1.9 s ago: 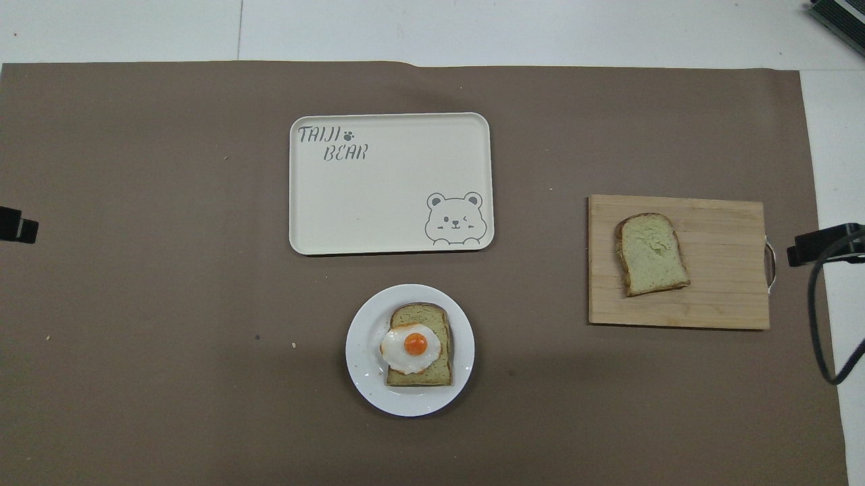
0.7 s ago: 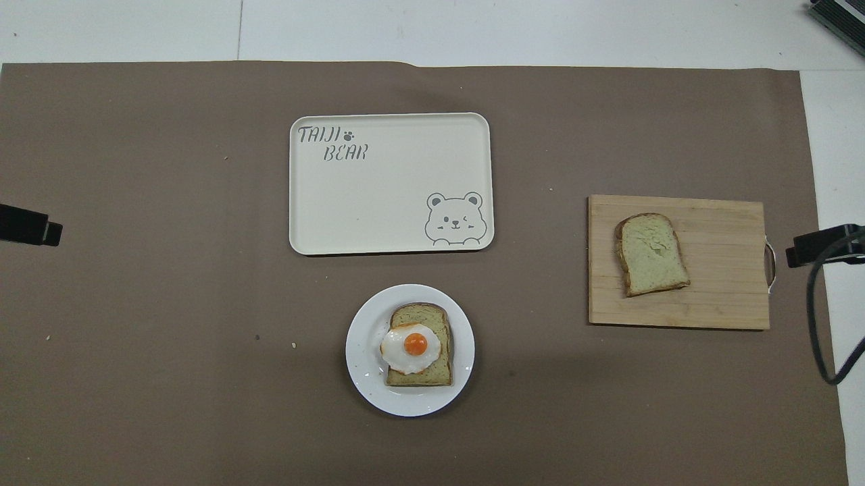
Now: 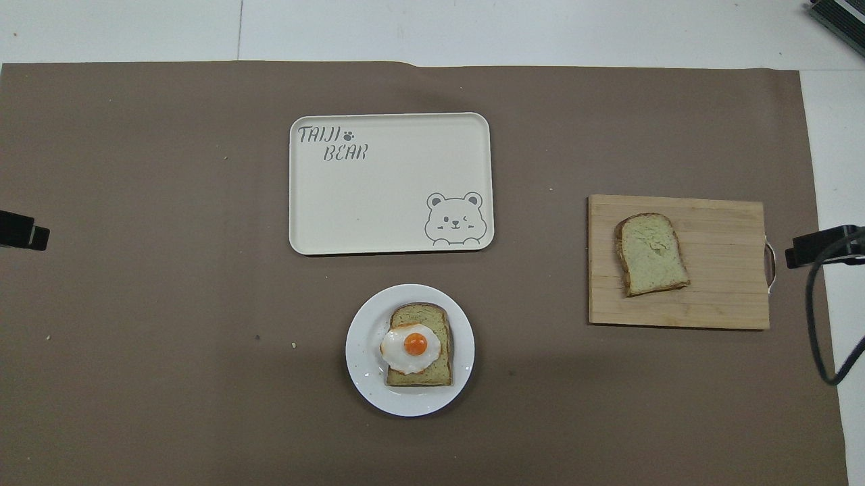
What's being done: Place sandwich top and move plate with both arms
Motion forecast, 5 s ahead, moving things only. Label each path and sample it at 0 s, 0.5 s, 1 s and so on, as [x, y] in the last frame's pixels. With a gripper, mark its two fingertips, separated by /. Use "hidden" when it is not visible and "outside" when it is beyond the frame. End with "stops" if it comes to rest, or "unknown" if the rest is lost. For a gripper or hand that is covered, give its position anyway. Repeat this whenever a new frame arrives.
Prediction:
left gripper: [49, 239]/[46, 242] [47, 254]/[45, 257] [42, 263]/[39, 266] [41, 264]/[38, 267] [46, 266]/[43, 268] [49, 266]/[46, 269] [46, 266]/[43, 269] stops
right gripper: [785, 258]/[789, 261] [785, 261]/[789, 263] [784, 262]/[788, 265] [784, 263]/[788, 265] [777, 252]/[781, 255] [761, 239]/[765, 242] [738, 236]/[743, 239] [730, 239]/[735, 242] [715, 231]/[721, 235] [692, 220]/[699, 224] [669, 234]/[677, 238]

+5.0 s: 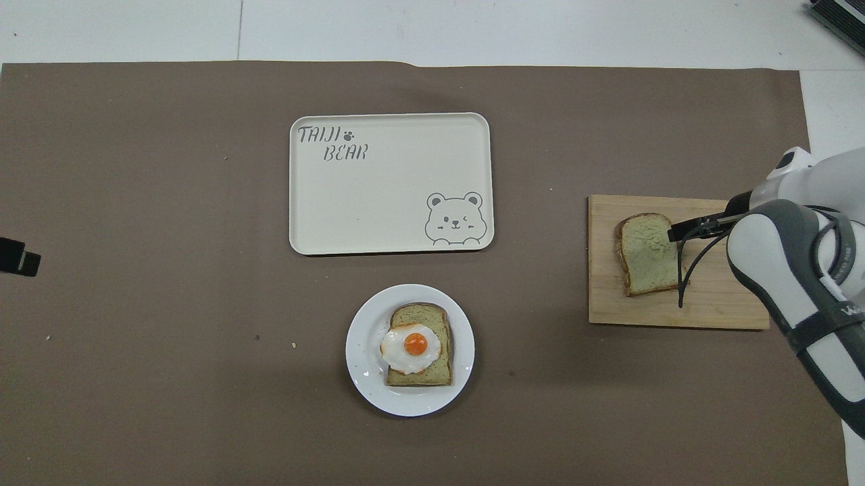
plain bread slice: [653, 255] [653, 255] [653, 255] [653, 254] [654, 251] [662, 240] [660, 248] [628, 272] [562, 290] [500, 300] [458, 319]
right gripper: [668, 235]/[676, 239] [655, 244]/[666, 248] [654, 251]/[667, 255] [661, 251]/[669, 255] [668, 249]/[672, 251] [681, 238]/[685, 240] [681, 245]/[685, 248] [649, 264]/[653, 267] [581, 279]/[586, 282] [513, 287]/[517, 290] [462, 309]/[466, 312]

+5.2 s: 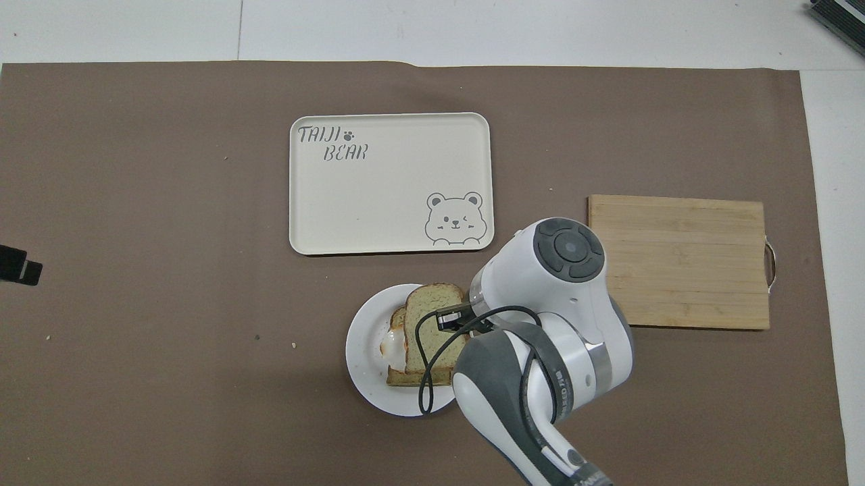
plain bread slice: [438, 328] [411, 343] stops
left gripper: [41, 274]/[38, 277] [43, 274]/[41, 277] [43, 274]/[41, 277] [62, 280]/[59, 282] [66, 281]/[63, 283] [66, 277]/[63, 280] [67, 272]/[65, 275] [129, 276]/[125, 278] [212, 280]/[205, 281] [272, 293]/[265, 294] [308, 318]/[299, 319]
right gripper: [437, 320]/[441, 323] [406, 339]/[411, 342] [407, 340]/[412, 343] [426, 317]/[436, 323] [489, 292]/[499, 298] [566, 271]/[574, 278] [643, 252]/[650, 260] [690, 248]/[697, 254] [725, 242]/[731, 246] [756, 240]/[760, 244] [770, 244]/[774, 246]

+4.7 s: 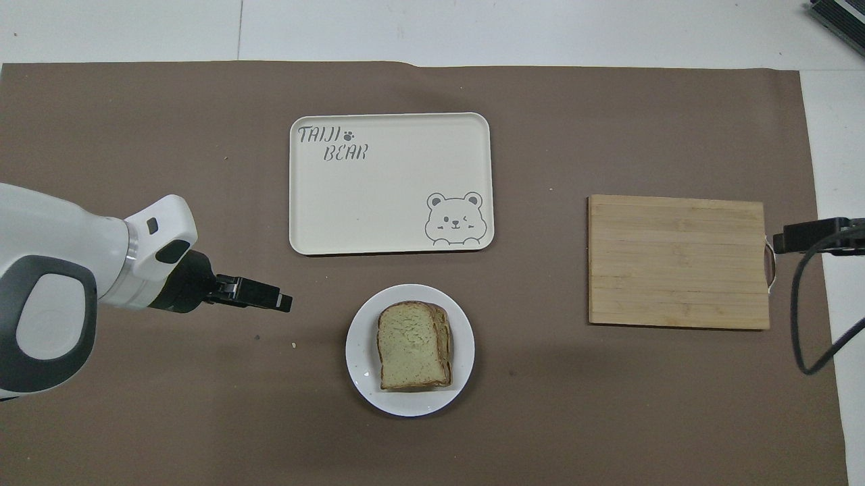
plain bread slice: [414, 346] [414, 346] [414, 346] [414, 346] [414, 346] [414, 346] [414, 352] [414, 377] [402, 356] [381, 314] [351, 257]
round white plate: [409, 350] [409, 350] [409, 350] [409, 350] [409, 350] [409, 350] [411, 350] [412, 350] [398, 328] [376, 285] [346, 232]
bread slice with fried egg: [418, 346] [418, 346] [418, 346] [418, 346] [418, 346] [418, 346] [419, 347] [425, 352] [411, 329] [391, 286] [363, 231]
left gripper: [291, 304]/[284, 304] [325, 332]/[314, 334] [356, 354]/[343, 355] [364, 356]/[350, 359] [369, 359]/[354, 363] [371, 366]/[363, 369] [371, 367]/[366, 370] [368, 366]/[364, 369] [354, 347]/[350, 350] [332, 308]/[328, 311] [302, 256]/[298, 259]

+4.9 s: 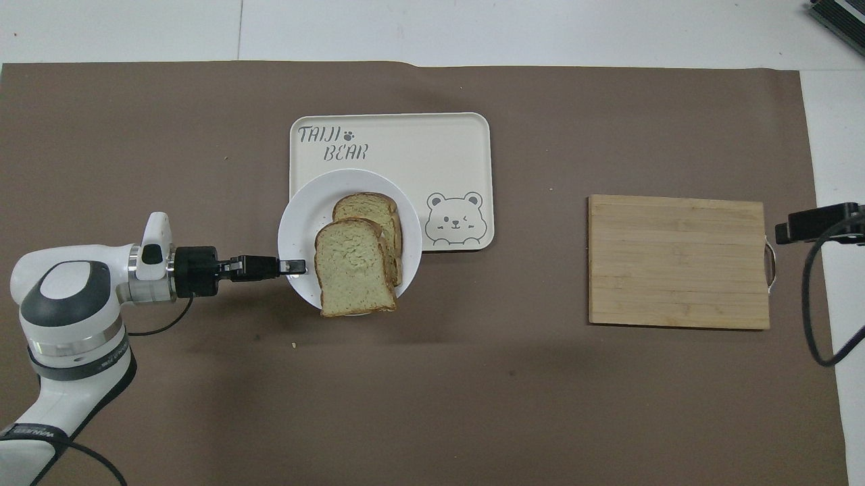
plain bread slice: [354, 267] [341, 223] [369, 202] [392, 185] [396, 185] stops
round white plate: [350, 242] [334, 198] [360, 181] [382, 166] [385, 166] [393, 167] stops
bread slice with fried egg: [366, 240] [352, 197] [376, 180] [396, 166] [399, 166] stops
left gripper: [305, 266]/[301, 269] [291, 223]/[287, 225] [319, 205]/[315, 208] [343, 190]/[339, 193] [349, 188]/[345, 190] [356, 187]/[350, 192] [353, 183]/[342, 193] [317, 174]/[308, 176] [234, 180]/[228, 181] [141, 196]/[136, 198] [64, 235]/[60, 236]

